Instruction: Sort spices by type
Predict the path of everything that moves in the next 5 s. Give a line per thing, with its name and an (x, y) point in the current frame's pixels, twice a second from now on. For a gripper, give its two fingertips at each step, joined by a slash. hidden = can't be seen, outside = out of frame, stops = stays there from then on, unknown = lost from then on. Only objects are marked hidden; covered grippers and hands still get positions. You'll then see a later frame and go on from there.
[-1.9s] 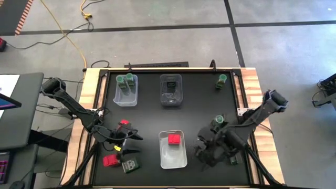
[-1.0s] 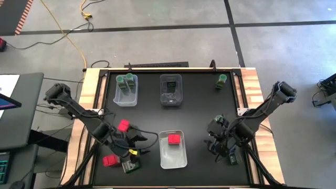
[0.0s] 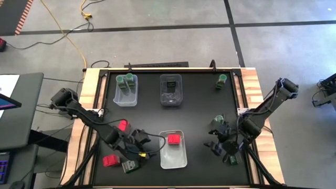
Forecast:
robot's left gripper: (152, 142)/(156, 155) (146, 149)/(148, 163) (136, 152)/(137, 168) (133, 157)/(135, 172) (133, 155)/(135, 170) (134, 155)/(136, 170) (133, 154)/(135, 169) (133, 156)/(135, 170) (136, 152)/(140, 160) (142, 136)/(148, 144) (150, 116)/(156, 125)
robot's right gripper: (204, 145)/(209, 134) (204, 145)/(209, 135) (202, 145)/(208, 135) (201, 146)/(208, 135) (201, 146)/(208, 135) (201, 146)/(208, 135) (202, 146)/(208, 135) (202, 146)/(208, 135) (202, 146)/(208, 135) (201, 144)/(207, 133) (193, 120)/(198, 111)

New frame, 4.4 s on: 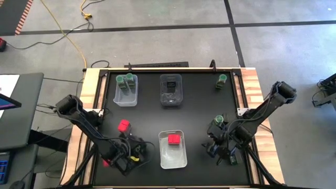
robot's left gripper: (140, 140)/(145, 148) (149, 120)/(154, 129) (157, 100)/(160, 109) (176, 89)/(178, 99) (176, 85)/(179, 95) stops
robot's right gripper: (202, 146)/(208, 135) (196, 125)/(202, 116) (179, 102)/(185, 93) (192, 95)/(199, 86) (183, 94)/(189, 86) (173, 95)/(179, 86) (170, 93)/(176, 86) (171, 92)/(176, 86) stops

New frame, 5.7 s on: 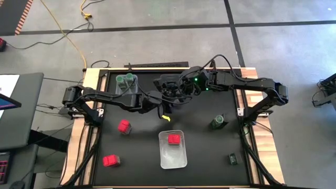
dark green spice tin: (173, 93) (173, 93) (172, 92) (173, 89) (174, 86) (173, 86) (172, 88) (172, 94) stops
robot's left gripper: (175, 84)/(178, 95) (173, 82)/(177, 95) (171, 81)/(176, 93) (170, 83)/(175, 96) (173, 103)/(174, 116) (157, 99)/(158, 112) (152, 100)/(153, 113) stops
robot's right gripper: (172, 92)/(175, 88) (173, 92)/(175, 88) (173, 91)/(176, 88) (176, 88)/(179, 85) (177, 87)/(180, 84) (174, 83)/(177, 80) (173, 88)/(174, 83) (172, 92)/(172, 87) (172, 94)/(172, 89) (172, 93)/(171, 88) (171, 92)/(170, 86)

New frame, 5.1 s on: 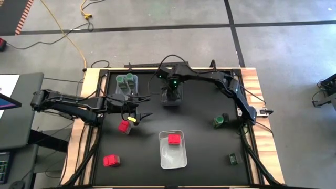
robot's left gripper: (151, 101)/(152, 113) (151, 101)/(152, 113) (151, 101)/(152, 113) (151, 100)/(152, 113) (151, 100)/(152, 113) (151, 100)/(152, 113) (151, 100)/(152, 113) (150, 101)/(152, 113) (150, 102)/(151, 114) (139, 98)/(141, 111) (133, 97)/(134, 110)
robot's right gripper: (171, 92)/(170, 86) (171, 91)/(170, 85) (171, 88)/(171, 82) (170, 87)/(170, 82) (170, 88)/(171, 82) (170, 88)/(170, 81) (170, 89)/(170, 81) (171, 84)/(172, 76) (181, 79)/(185, 72) (198, 89)/(204, 84) (210, 99)/(218, 96)

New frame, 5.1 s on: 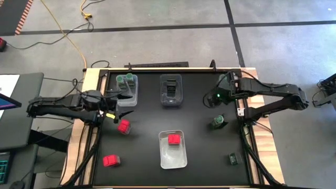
robot's left gripper: (133, 98)/(134, 110) (133, 98)/(134, 111) (133, 99)/(135, 109) (135, 100)/(142, 108) (136, 108)/(143, 117) (136, 110)/(142, 121) (132, 108)/(140, 116) (121, 115)/(131, 122) (121, 122)/(131, 128) (120, 123)/(129, 129) (121, 126)/(127, 129)
robot's right gripper: (213, 102)/(221, 99) (215, 111)/(223, 108) (215, 112)/(223, 108) (215, 112)/(222, 107) (207, 115)/(210, 107) (203, 119)/(203, 110) stops

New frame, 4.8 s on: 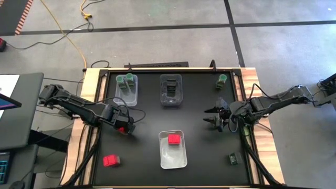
red-lidded spice tin: (124, 127) (125, 127) (139, 125) (151, 129) (164, 141) (174, 152) (173, 153) stops
robot's left gripper: (120, 125)/(128, 130) (122, 126)/(128, 129) (132, 120)/(137, 125) (151, 127)/(154, 135) (170, 146)/(171, 155) (172, 148)/(173, 156) stops

